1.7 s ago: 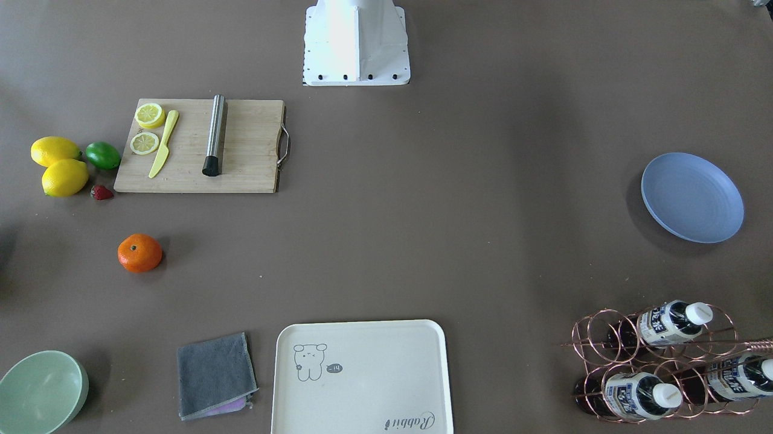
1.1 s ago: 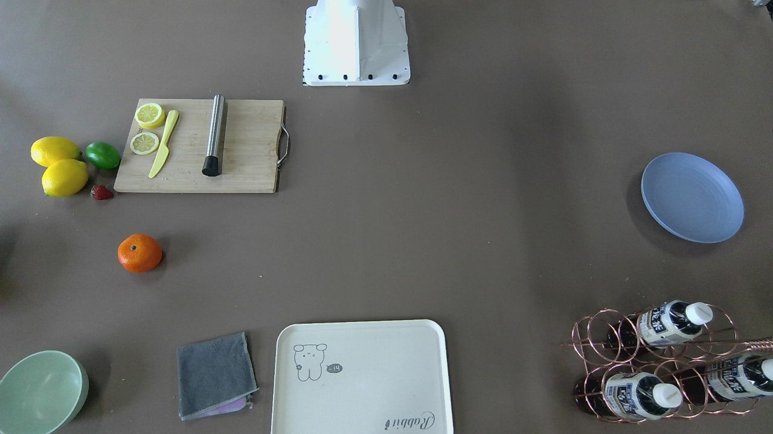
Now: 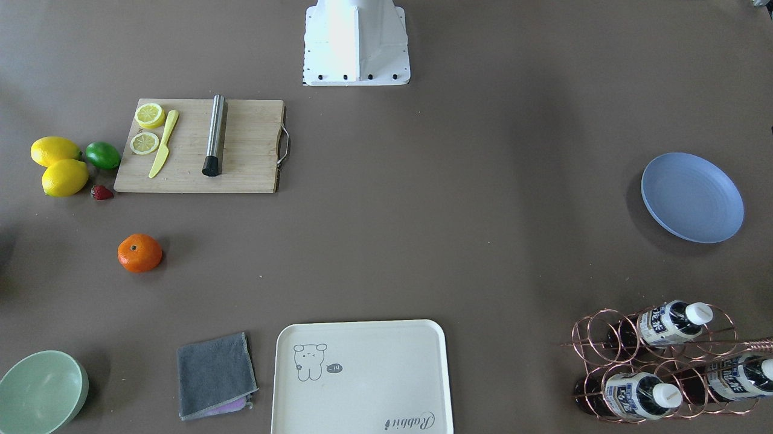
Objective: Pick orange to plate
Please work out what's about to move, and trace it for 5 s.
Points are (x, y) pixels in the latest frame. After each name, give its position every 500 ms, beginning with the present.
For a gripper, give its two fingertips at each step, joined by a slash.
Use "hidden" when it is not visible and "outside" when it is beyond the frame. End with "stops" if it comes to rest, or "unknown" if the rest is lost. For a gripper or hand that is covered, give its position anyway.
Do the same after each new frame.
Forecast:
robot's left gripper: outside outside outside outside outside/(761, 175) outside/(740, 187) (758, 204)/(720, 194) (756, 204)/(720, 196) (754, 204)/(722, 196) (752, 205)/(724, 199) (739, 204)/(730, 202)

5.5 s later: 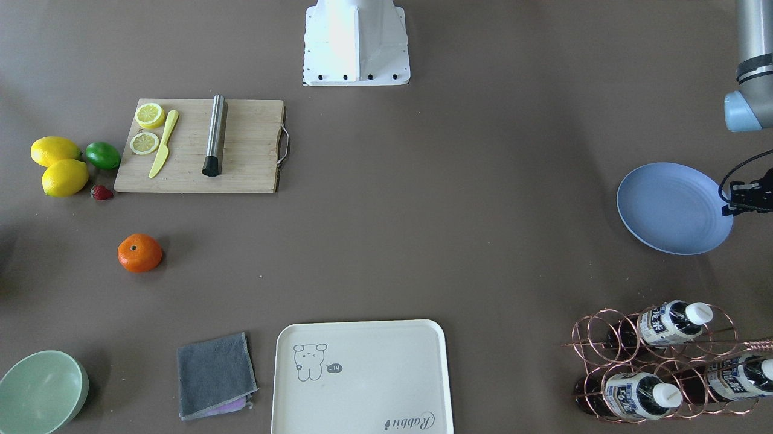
blue plate: (675, 209) (578, 209) (477, 208) (386, 205) (359, 201) stops
orange: (140, 253) (140, 253) (140, 253) (140, 253) (140, 253) (139, 254) (138, 254) (178, 244) (252, 224) (326, 204) (348, 195)
robot's left gripper: (727, 210)/(725, 209) (660, 210)/(658, 209) (518, 198)/(517, 197) (435, 197)/(433, 197) (411, 192)/(410, 192) (410, 191)/(399, 189) (422, 190)/(389, 187) (423, 192)/(389, 188) (464, 198)/(430, 194) (556, 227)/(521, 221) (600, 231)/(564, 225)
robot's right gripper: outside outside (47, 218)/outside (117, 234)/(67, 243) (142, 242)/(93, 252) (152, 246)/(105, 255) (158, 254)/(112, 263) (161, 257)/(125, 263) (238, 240)/(202, 243) (351, 208)/(316, 209) (369, 202)/(336, 203)

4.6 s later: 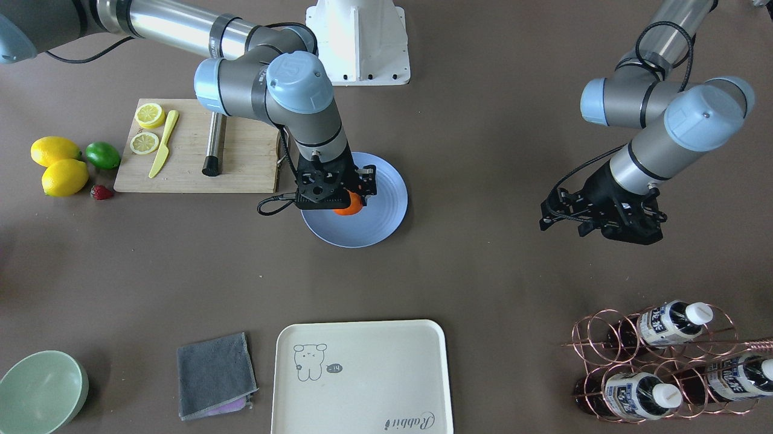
orange: (347, 199) (349, 193) (351, 188) stops
robot's left gripper: (575, 230)/(540, 224) (602, 231)/(566, 225) (609, 231)/(573, 224) (611, 230)/(574, 224) (657, 225)/(620, 217) (751, 208)/(711, 197) outside outside outside stops
robot's right gripper: (363, 204)/(329, 204) (369, 202)/(337, 202) (370, 194)/(338, 195) (373, 190)/(333, 191) (295, 205)/(250, 207) (71, 215)/(20, 224) outside outside stops

